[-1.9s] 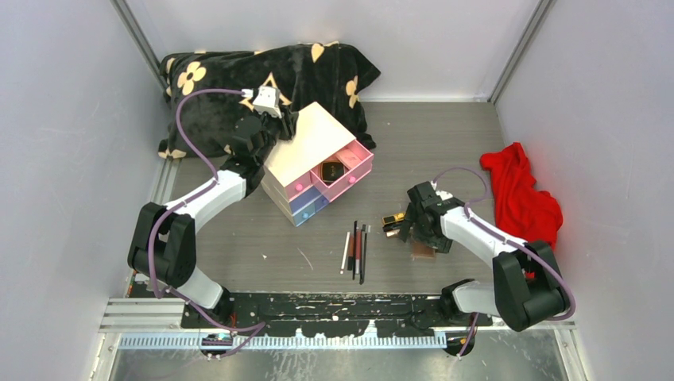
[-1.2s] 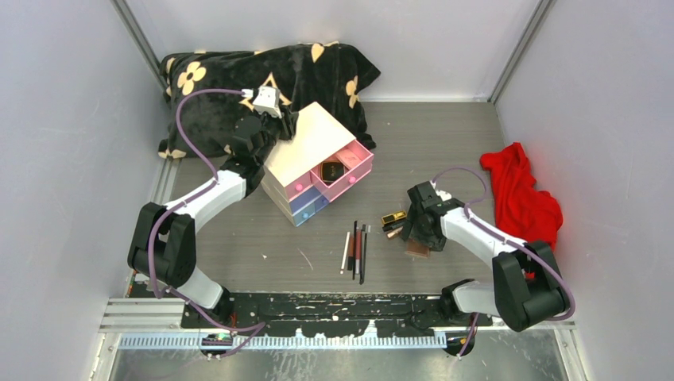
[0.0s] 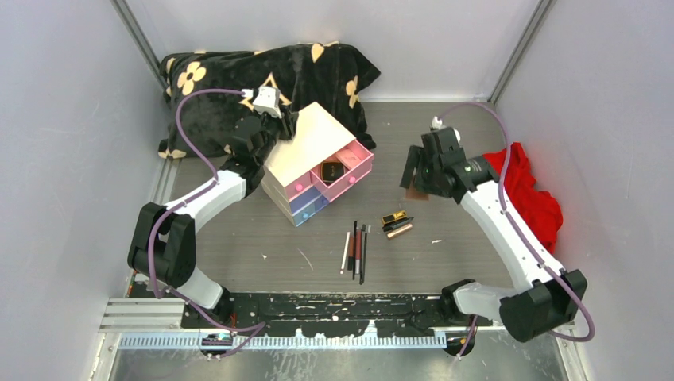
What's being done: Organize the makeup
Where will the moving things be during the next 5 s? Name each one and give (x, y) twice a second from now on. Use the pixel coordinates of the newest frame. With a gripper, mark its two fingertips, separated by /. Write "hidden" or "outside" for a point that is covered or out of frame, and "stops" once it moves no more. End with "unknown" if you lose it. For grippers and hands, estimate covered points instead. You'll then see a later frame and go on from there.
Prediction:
brown makeup palette: (418, 189) (389, 149) (347, 137) (343, 156) (344, 161) (344, 163) (341, 165) stops
robot's right gripper: (405, 183)/(429, 189) (379, 137)/(403, 140) (329, 133)/(353, 131) (330, 153)/(354, 150) (333, 159)/(356, 155) (334, 162)/(357, 157) (335, 165)/(365, 155) (354, 155)/(387, 145) (383, 176)/(389, 174) (372, 180)/(375, 179) (359, 177)/(363, 175)

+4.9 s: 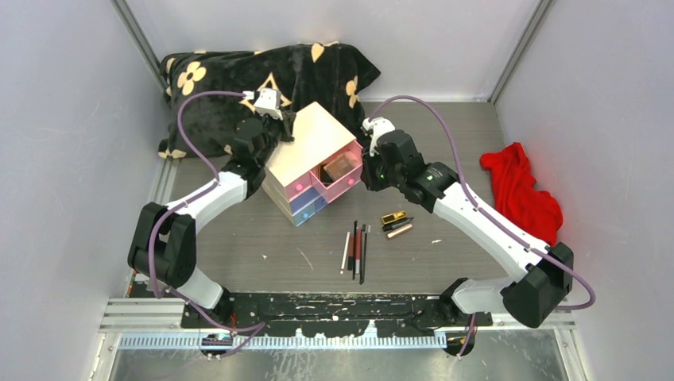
pink drawer with black compact: (340, 170) (338, 170) (334, 165) (331, 160) (331, 157) (334, 153) hidden hidden hidden hidden hidden
pink drawer with pink knob: (298, 186) (298, 186) (303, 183) (308, 180) stops
robot's right gripper: (362, 177)/(366, 176) (356, 178)/(360, 177) (347, 163)/(351, 161) (337, 154)/(340, 152) (333, 150)/(337, 149) (324, 164)/(336, 156) (322, 179)/(333, 169) (316, 184)/(328, 172) (307, 185)/(319, 173) (312, 181)/(316, 177) (314, 182)/(317, 178)

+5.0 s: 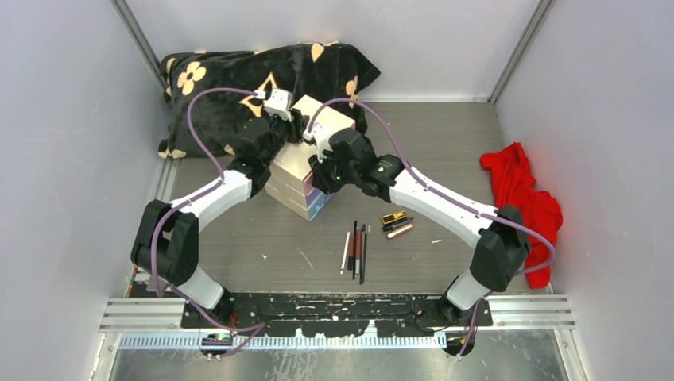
pink drawer with pink knob: (313, 178) (319, 180) (325, 183) (330, 184) stops
robot's right gripper: (315, 183)/(319, 179) (324, 188)/(328, 184) (339, 194)/(344, 190) (355, 197)/(359, 194) (357, 200)/(370, 191) (370, 202)/(386, 193) (385, 240)/(399, 237) (375, 248)/(387, 247) (367, 248)/(378, 249) stops

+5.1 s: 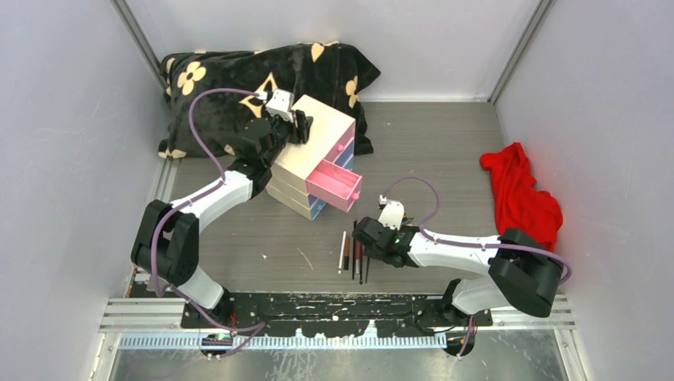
rose gold cosmetic tube: hidden hidden hidden hidden hidden hidden hidden (421, 269) (428, 280) (432, 287) (433, 288)
thin dark eyebrow brush: (369, 253) (371, 253) (371, 253) (371, 253) (378, 256) (382, 255) (385, 253) (389, 232) (382, 211) (362, 201) (347, 186)
robot's right gripper: (370, 247)/(381, 249) (370, 247)/(380, 248) (371, 248)/(380, 249) (372, 248)/(379, 249) (378, 251)/(386, 252) (382, 252)/(382, 252) (385, 243)/(385, 243) (387, 220)/(388, 220) (375, 190)/(375, 190) (356, 189)/(356, 189) (341, 175)/(342, 175)

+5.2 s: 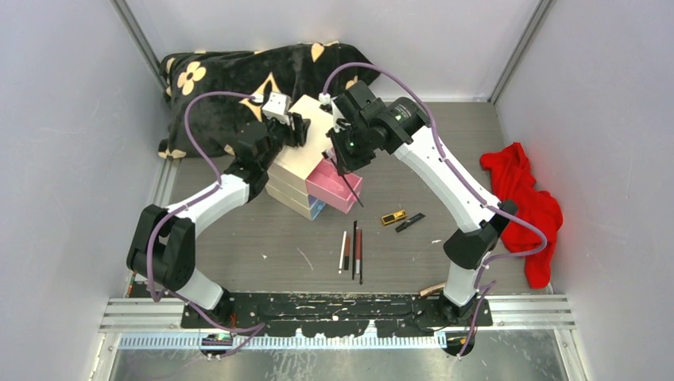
thin dark eyebrow brush: (343, 180) (344, 190) (339, 188) (338, 188) (333, 189) (329, 189) (329, 189) (328, 190) stops
robot's right gripper: (340, 173)/(340, 173) (342, 184)/(342, 184) (336, 182)/(336, 182) (334, 182)/(334, 182) (331, 182)/(332, 182) (330, 178)/(335, 176) (355, 182)/(362, 179) (374, 216)/(381, 214) (388, 252)/(395, 250) (372, 252)/(379, 251) (362, 251)/(368, 250)

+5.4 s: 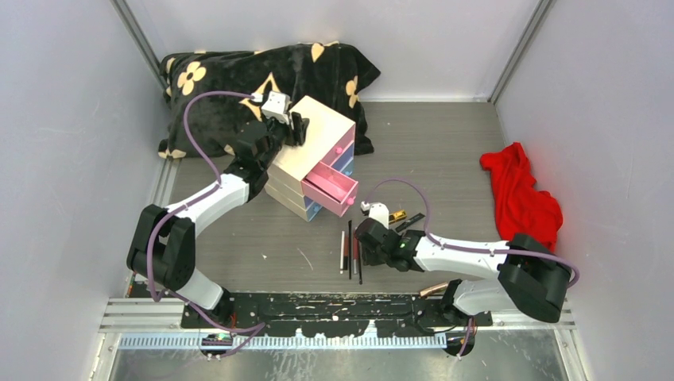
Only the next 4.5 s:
white makeup pencil: (342, 253) (342, 253) (342, 253) (342, 253) (340, 253) (340, 253) (326, 256) (315, 259) stops

